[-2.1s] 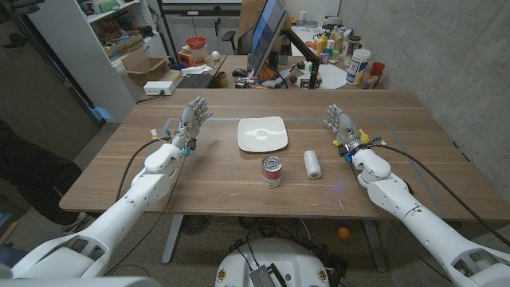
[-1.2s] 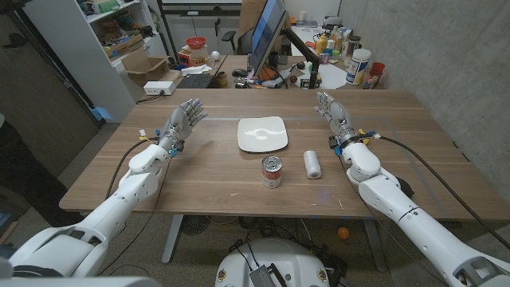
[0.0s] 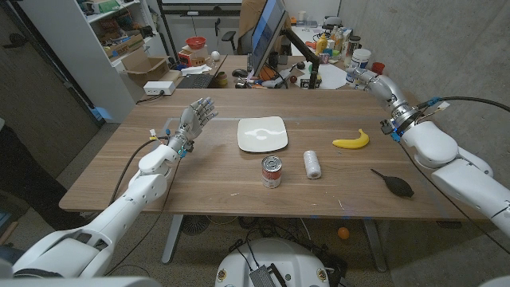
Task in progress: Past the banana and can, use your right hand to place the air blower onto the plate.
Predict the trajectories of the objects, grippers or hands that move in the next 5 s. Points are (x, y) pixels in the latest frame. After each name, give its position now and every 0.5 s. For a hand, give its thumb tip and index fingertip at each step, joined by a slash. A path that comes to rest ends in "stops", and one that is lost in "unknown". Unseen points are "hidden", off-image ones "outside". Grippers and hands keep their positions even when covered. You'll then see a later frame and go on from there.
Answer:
left robot hand: (194, 107) (196, 107) (201, 105) (206, 104) (209, 103) (211, 103) stops
right robot hand: (353, 73)/(349, 69) (376, 63)/(372, 59) (400, 56)/(395, 52) (422, 59)/(422, 50) (436, 70)/(446, 55) (445, 83)/(463, 64) (448, 95)/(469, 72) (439, 109)/(459, 85) (427, 123)/(446, 101) (417, 135)/(435, 115) (410, 147)/(426, 126)

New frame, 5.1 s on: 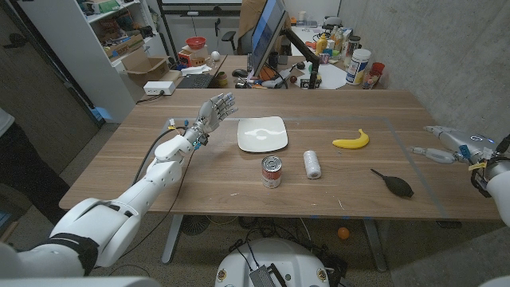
black rubber air blower: (396, 185) (396, 185) (396, 185) (396, 185) (396, 185) (396, 185) (396, 185) (396, 185) (397, 184) (395, 181) (393, 174)
right robot hand: (409, 149)/(424, 128) (405, 160)/(421, 139) (402, 170)/(414, 148) (394, 175)/(409, 155) (385, 179)/(401, 159) (382, 183)/(396, 163) (381, 186)/(395, 165) (383, 189)/(396, 169) (391, 192)/(399, 171) (392, 187)/(400, 173) (389, 177)/(399, 169)
gloved human hand: outside outside outside outside outside (2, 73)/(9, 69) (2, 79)/(10, 76) (2, 82)/(10, 80) (1, 84)/(6, 81) outside outside

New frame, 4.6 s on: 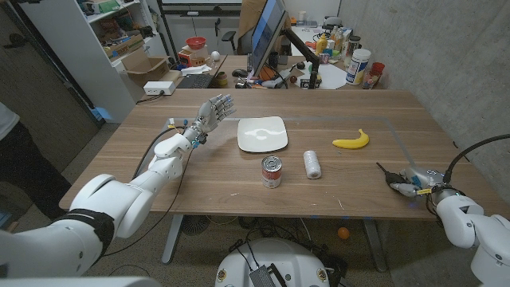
black rubber air blower: (394, 180) (392, 172) (389, 164) (383, 153) (374, 144) (359, 137) (342, 129) (328, 124) (316, 119) (301, 113) (285, 108)
left robot hand: (212, 104) (210, 104) (210, 104) (209, 104) (208, 103) (203, 101) (196, 99) (179, 89) (161, 79) (144, 77) (131, 83)
right robot hand: (390, 185)/(400, 173) (389, 175)/(399, 167) (387, 168)/(395, 159) (382, 158)/(388, 149) (375, 149)/(379, 140) (360, 141)/(364, 132) (344, 134)/(346, 124) (330, 130)/(333, 119) (317, 125)/(320, 114) (303, 119)/(305, 109) (289, 114)/(290, 103)
gloved human hand: outside outside outside outside outside outside outside outside (19, 10)/(30, 13) (23, 5)/(34, 7) (25, 2)/(36, 4)

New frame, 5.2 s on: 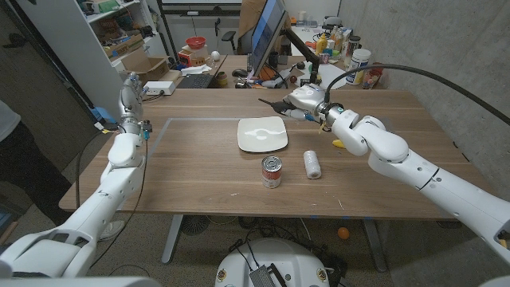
black rubber air blower: (280, 107) (269, 109) (258, 110) (255, 114) (255, 120) (256, 125) (258, 128) stops
left robot hand: (127, 86) (128, 90) (130, 94) (133, 93) (136, 94) stops
right robot hand: (283, 112)/(284, 101) (272, 114)/(272, 103) (262, 115)/(260, 106) (258, 118)/(257, 109) (256, 123)/(256, 114) (258, 128)/(256, 119) (260, 132)/(258, 122) (261, 137)/(258, 121) (262, 138)/(258, 119) (262, 138)/(258, 117) (257, 135)/(254, 113)
gloved human hand: (25, 2)/(36, 4) (33, 6)/(47, 9) (41, 10)/(58, 15) (49, 17)/(66, 22) (57, 25)/(73, 29) (61, 31)/(77, 35) (58, 35)/(80, 36) (54, 35)/(82, 31) (51, 32)/(82, 24) (46, 29)/(79, 18) (39, 21)/(67, 10)

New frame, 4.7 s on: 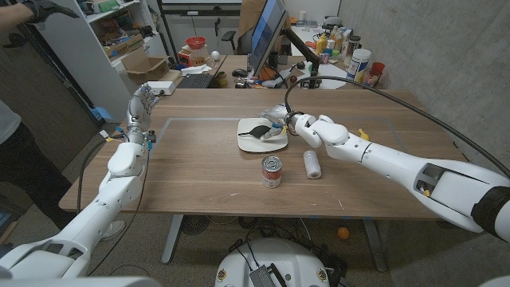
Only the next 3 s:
right robot hand: (261, 138)/(257, 116) (255, 132)/(252, 111) (249, 126)/(248, 105) (244, 117)/(245, 97) (242, 106)/(243, 87) (240, 96)/(242, 77) (239, 87)/(246, 69)
gloved human hand: (43, 28)/(78, 17) (37, 16)/(60, 6) (33, 10)/(49, 0) outside outside outside outside

